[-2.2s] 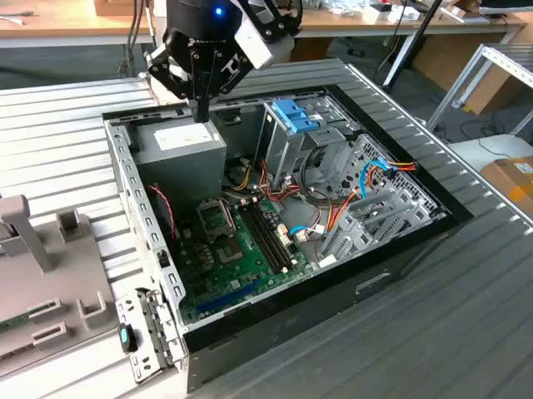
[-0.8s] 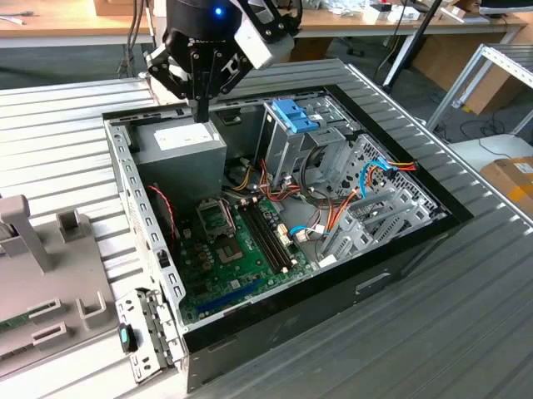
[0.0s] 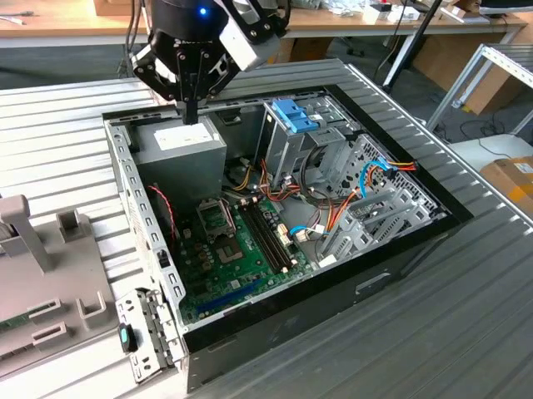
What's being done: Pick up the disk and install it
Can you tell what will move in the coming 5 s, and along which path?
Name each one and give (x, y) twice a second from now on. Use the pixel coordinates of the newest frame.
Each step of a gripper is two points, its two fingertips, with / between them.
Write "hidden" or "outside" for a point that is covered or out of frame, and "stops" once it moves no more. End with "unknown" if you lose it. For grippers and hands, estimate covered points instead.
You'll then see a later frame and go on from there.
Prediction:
gripper: (190, 122)/(190, 122) (189, 122)/(188, 122) (188, 122)/(188, 122) (186, 123)/(186, 123) (184, 123)/(184, 123) (183, 123)/(182, 123) (182, 123)/(181, 123) (178, 124)/(178, 124) (175, 125)/(175, 125) stops

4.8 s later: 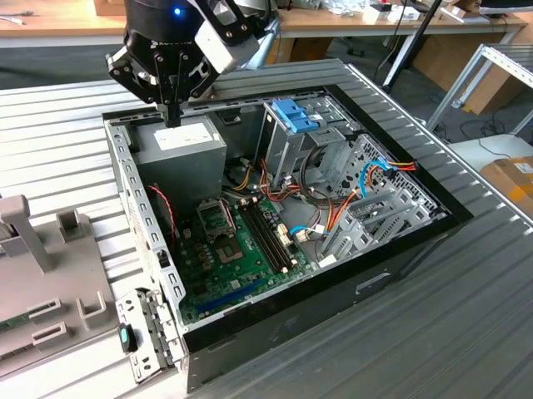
gripper: (174, 125)/(173, 125) (172, 125)/(172, 125) (172, 125)/(172, 125) (169, 126)/(169, 126) (166, 126)/(166, 126) (165, 126)/(165, 126) (165, 126)/(165, 126) (164, 127)/(164, 127) (161, 127)/(160, 127) (158, 128)/(158, 128) (156, 128)/(156, 128)

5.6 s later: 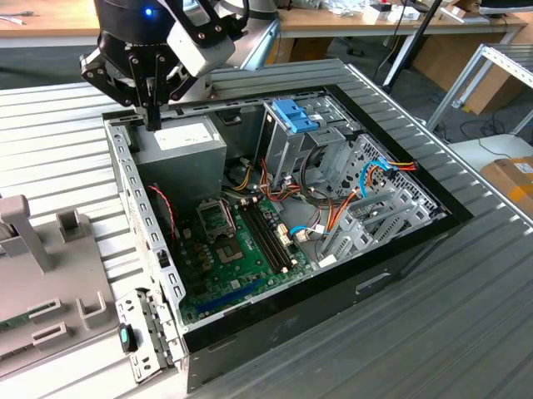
gripper: (155, 128)/(154, 128) (154, 128)/(154, 128) (153, 129)/(152, 129) (152, 129)/(152, 129) (151, 129)/(151, 129) (150, 129)/(150, 129) (150, 129)/(150, 129) (150, 129)/(149, 129) (144, 130)/(143, 130) (137, 131)/(137, 131) (136, 132)/(135, 132)

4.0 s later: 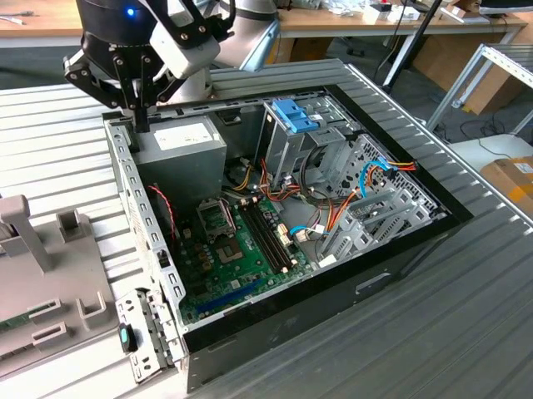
gripper: (144, 130)/(143, 130) (137, 131)/(137, 131) (136, 132)/(135, 132) (135, 132)/(135, 132) (131, 132)/(131, 132) (126, 133)/(125, 133) (120, 134)/(120, 134) (116, 135)/(115, 135) stops

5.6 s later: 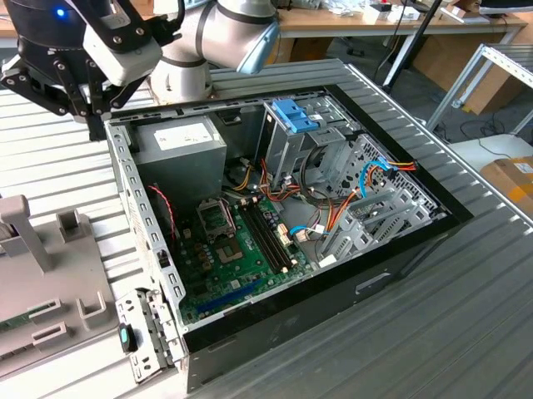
gripper: (99, 138)/(98, 138) (90, 140)/(89, 140) (83, 141)/(82, 141) (77, 142)/(76, 142) (72, 143)/(72, 143) (67, 144)/(66, 144) (63, 145)/(62, 145) (55, 146)/(54, 146) (45, 148)/(44, 148) (38, 149)/(38, 149) (29, 151)/(28, 151)

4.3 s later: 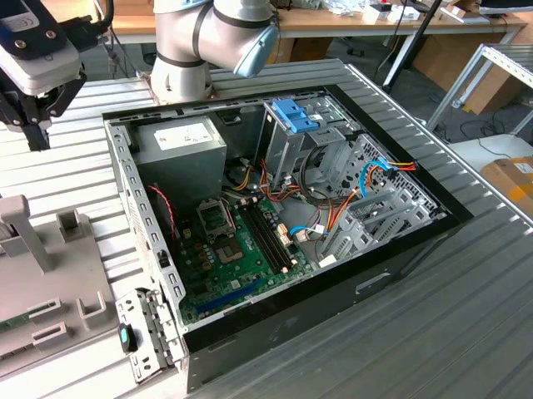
gripper: (42, 148)/(42, 148) (33, 150)/(32, 150) (24, 152)/(23, 152) outside outside outside outside outside outside outside outside

